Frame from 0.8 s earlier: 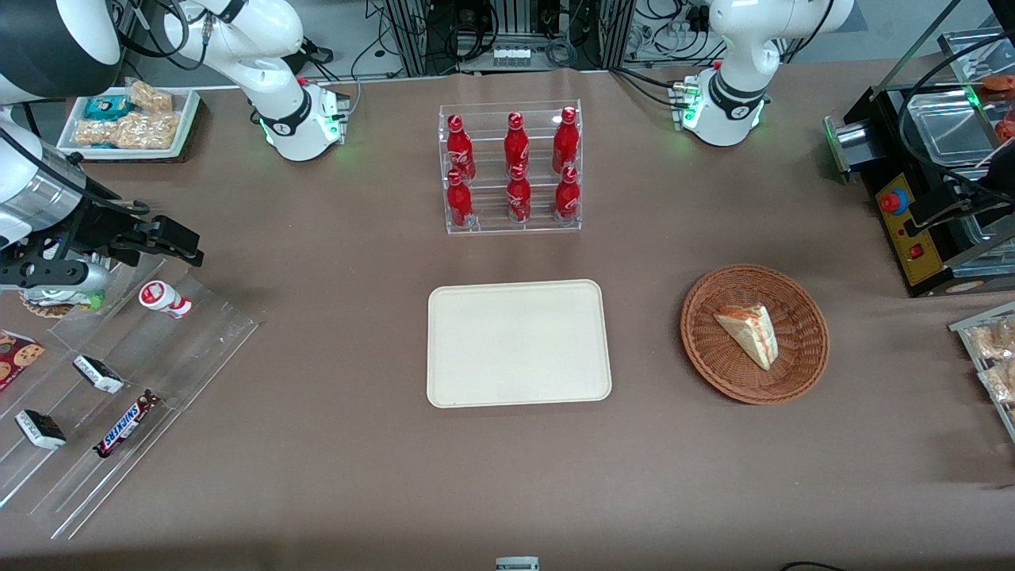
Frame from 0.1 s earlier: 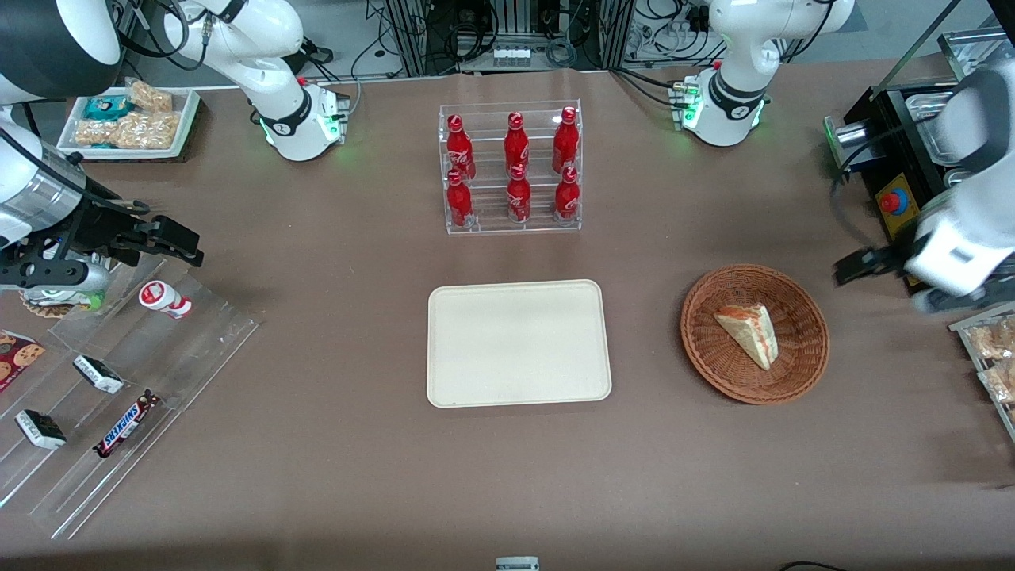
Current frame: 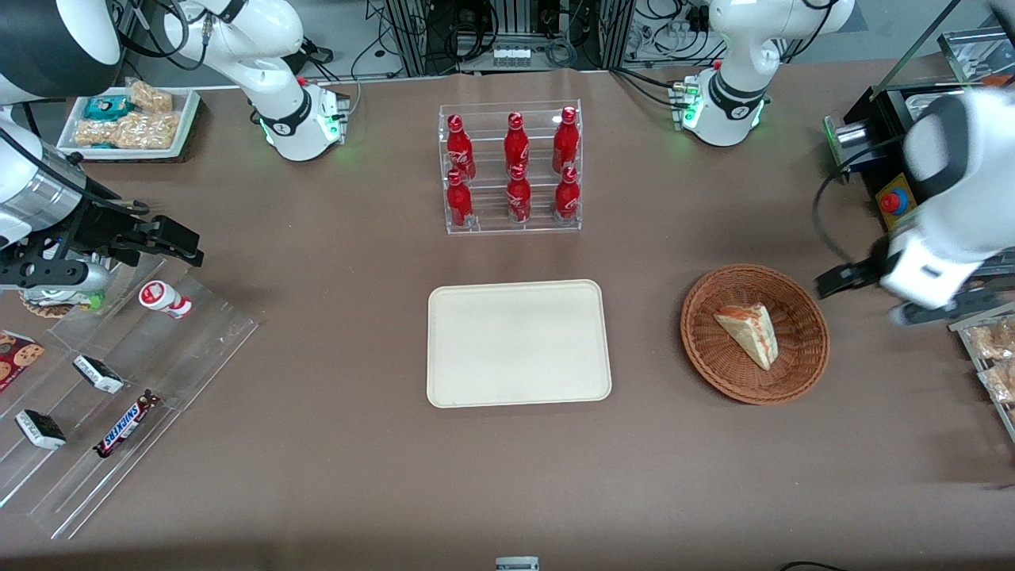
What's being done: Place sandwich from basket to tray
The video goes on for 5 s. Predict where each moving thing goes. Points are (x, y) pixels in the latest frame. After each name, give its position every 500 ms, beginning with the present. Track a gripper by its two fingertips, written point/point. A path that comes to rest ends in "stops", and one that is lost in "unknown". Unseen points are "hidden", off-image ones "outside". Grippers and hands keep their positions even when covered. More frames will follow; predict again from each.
triangular sandwich: (750, 333) (750, 333) (750, 333) (750, 334) (631, 320) (590, 325) (558, 332) (527, 339) (524, 335) stops
gripper: (819, 295)/(870, 282) (749, 321)/(785, 295) (740, 330)/(769, 309) (751, 327)/(763, 319) (623, 283)/(631, 281) (538, 304)/(545, 304) (523, 316)/(532, 316) (509, 322)/(543, 321) (629, 341)/(679, 319) (796, 275)/(851, 252) (869, 228)/(931, 222)

